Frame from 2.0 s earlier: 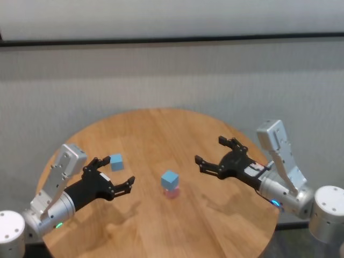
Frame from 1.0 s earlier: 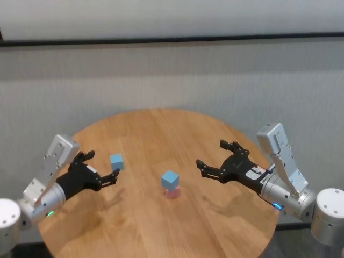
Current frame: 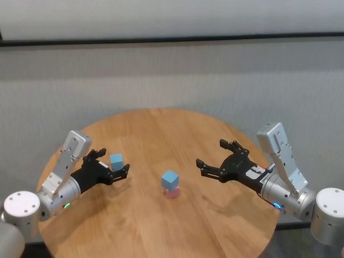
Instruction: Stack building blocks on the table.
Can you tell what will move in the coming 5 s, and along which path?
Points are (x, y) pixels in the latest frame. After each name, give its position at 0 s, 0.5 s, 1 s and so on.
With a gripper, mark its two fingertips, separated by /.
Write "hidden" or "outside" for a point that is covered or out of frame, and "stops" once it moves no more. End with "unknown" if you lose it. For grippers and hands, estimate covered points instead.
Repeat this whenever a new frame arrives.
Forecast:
robot's left gripper: (105, 149)/(128, 163) (102, 151)/(125, 165) (98, 151)/(122, 164) (102, 151)/(125, 164) (105, 151)/(128, 164) (105, 152)/(128, 164) (105, 151)/(128, 163) (105, 151)/(128, 163) (107, 152)/(127, 162) (110, 153)/(124, 160) (110, 153)/(123, 160)

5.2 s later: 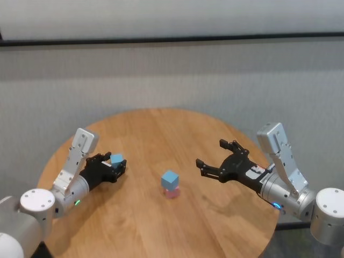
light blue cube: (117, 162) (118, 156) (118, 151) (123, 150) (134, 156) (146, 158) (157, 162) (166, 165) (171, 168) stops
robot's left gripper: (109, 152)/(122, 159) (105, 146)/(118, 153) (106, 137)/(120, 146) (117, 139)/(130, 149) (129, 144)/(142, 155) (142, 145)/(154, 157) (154, 148)/(166, 161) (163, 152)/(175, 165) (167, 154)/(179, 167) stops

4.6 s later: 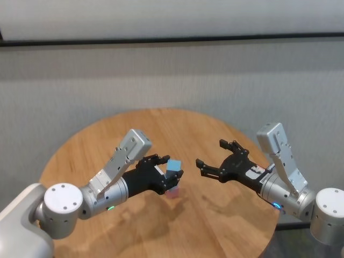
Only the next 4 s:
robot's left gripper: (169, 155)/(181, 168) (168, 154)/(180, 166) (168, 154)/(180, 166) (168, 155)/(179, 167) (167, 156)/(179, 168) (166, 154)/(180, 168) (160, 141)/(180, 161) (144, 130)/(167, 150) (132, 127)/(155, 147)

